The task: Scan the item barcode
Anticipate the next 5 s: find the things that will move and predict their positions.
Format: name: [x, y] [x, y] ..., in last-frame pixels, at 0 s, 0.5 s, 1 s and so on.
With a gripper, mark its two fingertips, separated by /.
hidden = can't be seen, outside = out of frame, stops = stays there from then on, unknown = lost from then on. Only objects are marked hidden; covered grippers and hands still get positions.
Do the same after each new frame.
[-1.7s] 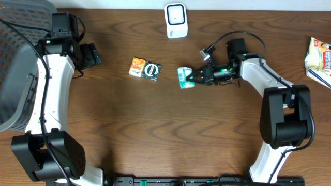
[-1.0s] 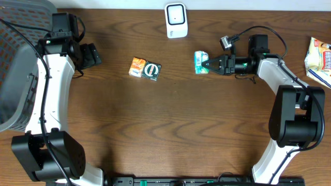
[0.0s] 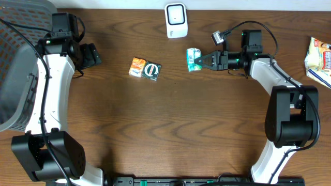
teal tissue pack: [194, 60] [194, 60] [193, 60] [193, 60] [192, 60] [189, 61] [187, 59] [192, 36] [196, 9] hidden hidden
robot's right gripper: [196, 61]/[196, 61] [194, 62]/[194, 62] [194, 62]/[194, 62] [194, 62]/[194, 62] [194, 62]/[194, 62] [189, 62]/[189, 62] [187, 66]/[187, 66] [196, 34]/[196, 34] [197, 12]/[197, 12] [185, 2]/[185, 2] [178, 9]/[178, 9]

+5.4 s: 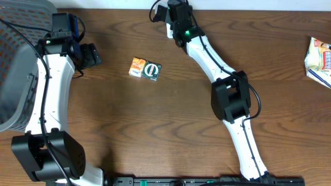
robot's right gripper: [180, 8]/[180, 8] [173, 9]/[173, 9] [198, 2]/[198, 2] [274, 25]/[274, 25] [302, 51]/[303, 51] [290, 52]/[311, 56] [238, 29]/[253, 35] [183, 36]/[201, 38] [151, 49]/[166, 45] [143, 55]/[161, 49] [146, 61]/[163, 58]

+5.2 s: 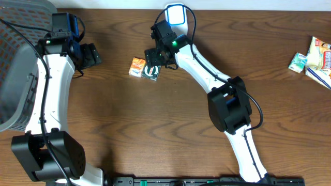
dark green box with white ring: [152, 71] [152, 71] [152, 71] [152, 71] [151, 71] [150, 70] [152, 63] [165, 28] [178, 6] [175, 11] [172, 16]
robot's right gripper: [147, 61]/[164, 59] [146, 62]/[162, 61] [147, 71]/[163, 57] [149, 81]/[157, 62] [149, 78]/[154, 64] [149, 77]/[153, 67] [149, 72]/[155, 64] [165, 34]/[174, 27] [172, 3]/outside [167, 2]/outside [168, 3]/outside

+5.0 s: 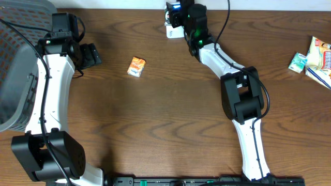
robot's right gripper: [168, 3]/outside [162, 5]/[175, 0] [160, 13]/[176, 8] [162, 21]/[178, 16] [163, 20]/[177, 17] [167, 19]/[171, 19] [162, 21]/[176, 18] [162, 18]/[178, 15] [165, 18]/[177, 17] [168, 22]/[177, 20] [166, 38]/[175, 36]

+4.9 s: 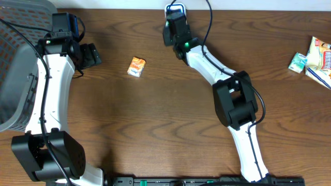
dark green box with white ring: hidden hidden hidden hidden hidden [165, 31] hidden hidden hidden [165, 21] [165, 27]
robot's right gripper: [167, 31]/[176, 29] [160, 41]/[174, 37] [157, 28]/[175, 25] [159, 36]/[176, 36] [161, 38]/[176, 40] [164, 39]/[172, 40] [165, 36]/[168, 37] [162, 23]/[169, 23] [157, 26]/[175, 19] [155, 29]/[173, 20] [158, 34]/[171, 25]

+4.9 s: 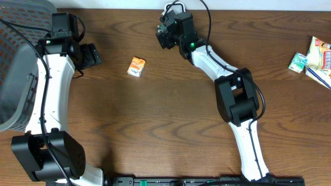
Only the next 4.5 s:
dark green box with white ring: [165, 27] [165, 29] [159, 33] [153, 30] [170, 18] [237, 17] hidden hidden [255, 65] [254, 65]
robot's right gripper: [157, 34]/[172, 24] [160, 34]/[167, 29] [158, 35]/[158, 34] [153, 36]/[153, 35] [163, 16]/[163, 15] [244, 13]/[244, 13] [305, 34]/[306, 34] [299, 41]/[315, 46] [264, 41]/[275, 45] [245, 59]/[247, 60]

